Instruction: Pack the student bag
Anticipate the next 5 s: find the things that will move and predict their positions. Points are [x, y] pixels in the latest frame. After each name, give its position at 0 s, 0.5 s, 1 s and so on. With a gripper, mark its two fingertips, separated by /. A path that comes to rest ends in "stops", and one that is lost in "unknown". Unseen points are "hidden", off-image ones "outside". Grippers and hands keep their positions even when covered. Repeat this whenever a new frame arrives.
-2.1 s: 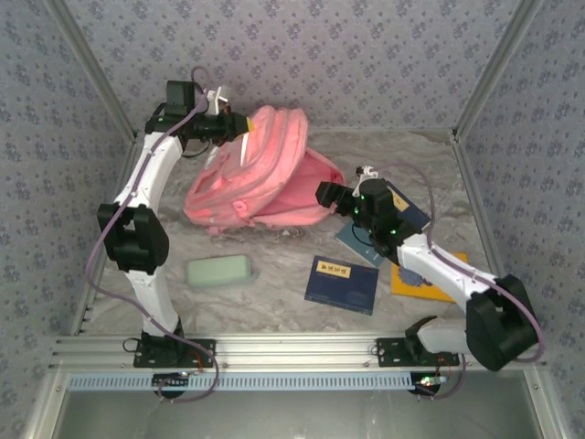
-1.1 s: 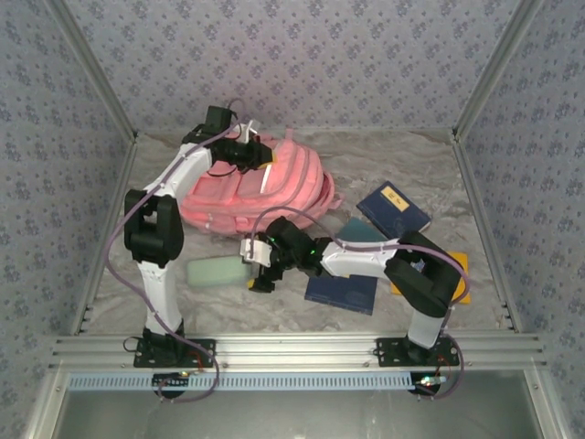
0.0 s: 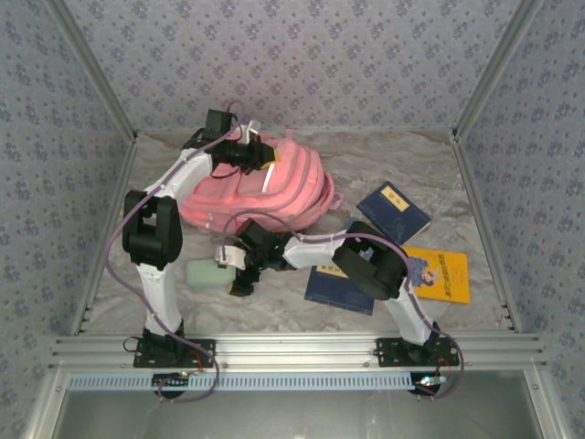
pink backpack: [256, 187] [256, 187] [256, 185] [259, 183] [269, 185] [274, 189] [278, 192] [281, 192] [274, 189] [270, 187] [267, 186]
pale green pencil case: [218, 272] [223, 276] [261, 243] [307, 206] [342, 197] hidden hidden hidden hidden hidden hidden
robot's left gripper: [278, 159]/[278, 159] [278, 159]/[278, 159] [267, 149]/[267, 149] [264, 142]/[264, 142] [263, 135]/[263, 135] [267, 138]/[267, 138] [273, 140]/[273, 140] [268, 138]/[268, 138] [258, 135]/[258, 135] [263, 135]/[263, 135] [263, 132]/[263, 132]
robot's right gripper: [230, 289]/[232, 261] [230, 286]/[232, 268] [258, 267]/[267, 249] [325, 219]/[344, 212] [346, 217]/[364, 216] [309, 217]/[325, 211] [285, 199]/[299, 188] [276, 194]/[301, 178] [305, 172]/[333, 165] [298, 181]/[308, 182] [263, 171]/[271, 175]

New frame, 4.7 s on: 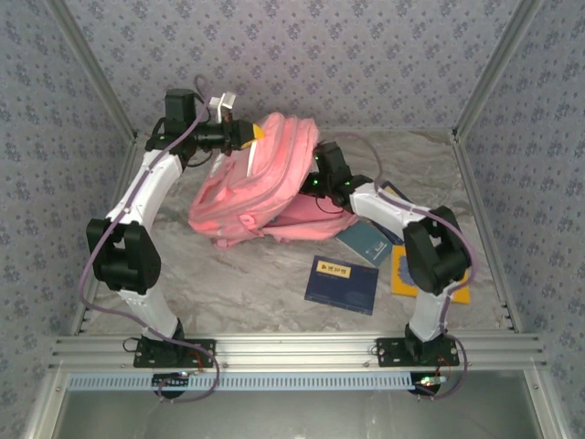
pink backpack: [270, 187] [265, 185] [261, 186] [257, 188] [254, 191] [249, 194] [252, 196] [252, 195] stops
robot's left gripper: [263, 134]/[263, 134] [263, 133]/[263, 133] [253, 142]/[253, 142] [249, 154]/[249, 154] [246, 155]/[246, 155] [266, 175]/[268, 174] [281, 171]/[296, 172] [322, 199]/[338, 202] [338, 217]/[352, 217] [339, 222]/[354, 221] [343, 225]/[357, 223]
robot's right gripper: [286, 179]/[295, 182] [258, 175]/[266, 179] [293, 181]/[313, 188] [377, 213]/[404, 226] [369, 239]/[393, 254] [364, 244]/[382, 262] [368, 236]/[387, 254] [371, 231]/[390, 249] [373, 230]/[388, 249] [376, 238]/[393, 258] [368, 239]/[385, 258]

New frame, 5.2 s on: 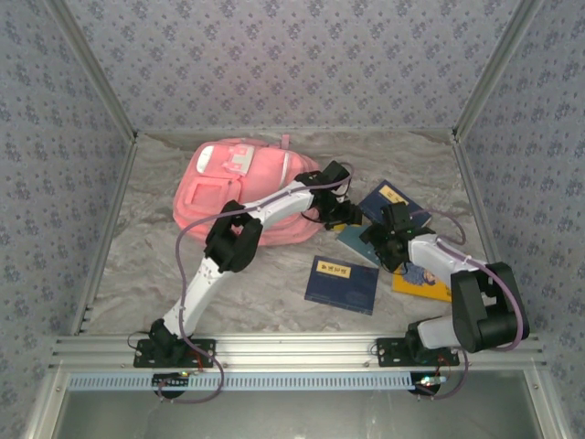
teal book: [366, 241] [365, 240] [365, 237] [367, 234] [349, 219] [331, 204] [314, 189] [306, 185] [312, 192] [310, 194] [305, 194]
robot's left gripper: [344, 230]/[358, 227] [344, 230]/[358, 227] [344, 230]/[357, 227] [336, 228]/[351, 227] [303, 195]/[320, 191] [289, 204]/[302, 194] [297, 200]/[301, 192] [292, 191]/[293, 189] [298, 197]/[300, 195] [296, 198]/[297, 196] [296, 205]/[297, 203]
robot's right gripper: [366, 240]/[383, 259] [368, 235]/[382, 253] [372, 237]/[380, 246] [377, 237]/[378, 238] [379, 209]/[380, 210] [339, 198]/[340, 199] [328, 195]/[328, 196] [328, 193]/[338, 205] [316, 191]/[323, 203] [313, 182]/[313, 189] [315, 192]/[315, 199]

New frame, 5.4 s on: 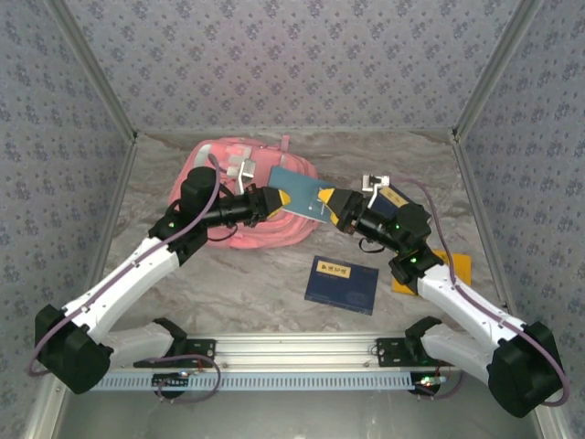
teal book: [301, 194] [303, 196] [312, 199] [307, 196] [309, 195] [311, 193] [313, 191] [335, 192] [364, 210] [367, 217] [366, 221]
robot's left gripper: [287, 201]/[288, 199] [291, 203]/[293, 201] [299, 207]/[300, 205] [294, 202]/[295, 200] [294, 202]/[296, 200] [297, 197]/[298, 194] [298, 198]/[298, 196] [282, 202]/[290, 194] [274, 181]/[286, 179] [275, 194]/[280, 194] [278, 196]/[285, 195]
robot's right gripper: [320, 194]/[320, 203] [319, 195]/[319, 205] [318, 193]/[317, 200] [321, 196]/[319, 203] [322, 197]/[321, 203] [323, 193]/[321, 199] [326, 196]/[325, 197] [346, 198]/[345, 199] [371, 215]/[373, 216] [374, 221]/[377, 222] [372, 224]/[375, 225]

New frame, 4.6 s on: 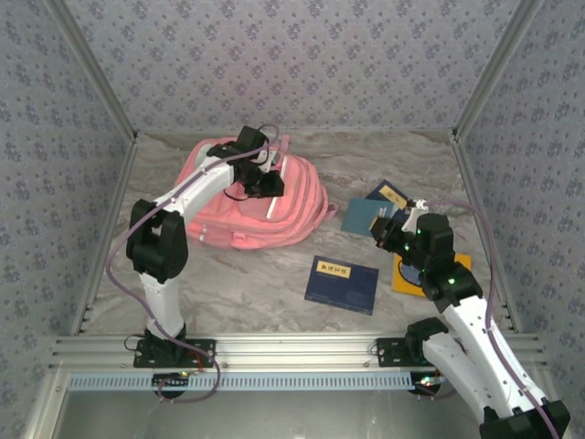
pink backpack: [250, 194] [250, 194] [256, 195] [258, 196] [258, 196] [261, 197] [267, 198] [273, 204] [277, 211] [279, 214] [271, 208]
robot's left gripper: [277, 195]/[281, 194] [279, 195]/[287, 195] [285, 194]/[289, 194] [286, 196]/[292, 196] [287, 194]/[293, 195] [294, 198]/[295, 198] [293, 190]/[293, 190] [264, 170]/[264, 170] [272, 177]/[272, 177] [270, 177]/[270, 177] [257, 173]/[257, 173]
robot's right gripper: [374, 221]/[377, 222] [371, 224]/[374, 225] [368, 226]/[371, 227] [367, 228]/[370, 229] [366, 226]/[368, 227] [365, 227]/[367, 228] [368, 227]/[370, 228] [365, 210]/[367, 211] [320, 210]/[321, 211] [268, 217]/[274, 219] [279, 208]/[298, 211]

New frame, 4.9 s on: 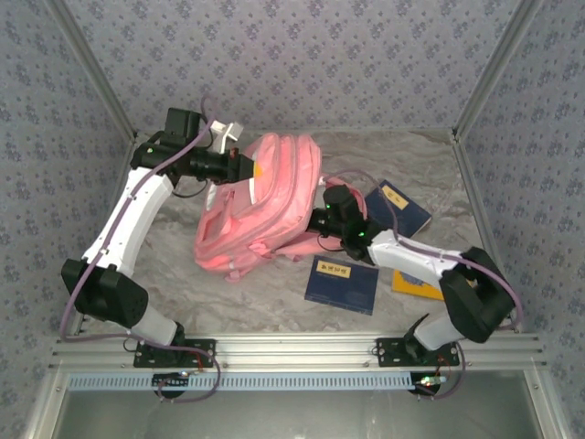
pink backpack: [272, 208] [265, 209] [235, 215] [231, 213] [229, 209] stops
navy book with yellow label: [342, 285] [342, 285] [342, 285] [342, 285] [322, 286] [308, 286] [307, 287] [306, 287] [299, 290] [297, 289] [296, 282]
robot's left gripper: [258, 172]/[258, 172] [241, 174]/[241, 174] [242, 189]/[245, 189] [248, 206]/[262, 207] [284, 261]/[298, 265] [281, 273]/[294, 278] [273, 305]/[284, 311] [274, 308]/[285, 313] [275, 307]/[286, 312] [274, 307]/[285, 312] [282, 294]/[293, 300]
robot's right gripper: [272, 209]/[290, 213] [311, 214]/[337, 214] [351, 235]/[378, 244] [361, 260]/[388, 273] [343, 276]/[367, 286] [325, 279]/[347, 281] [322, 265]/[345, 268] [318, 268]/[339, 270] [315, 284]/[333, 285] [305, 285]/[315, 288] [308, 287]/[317, 289]

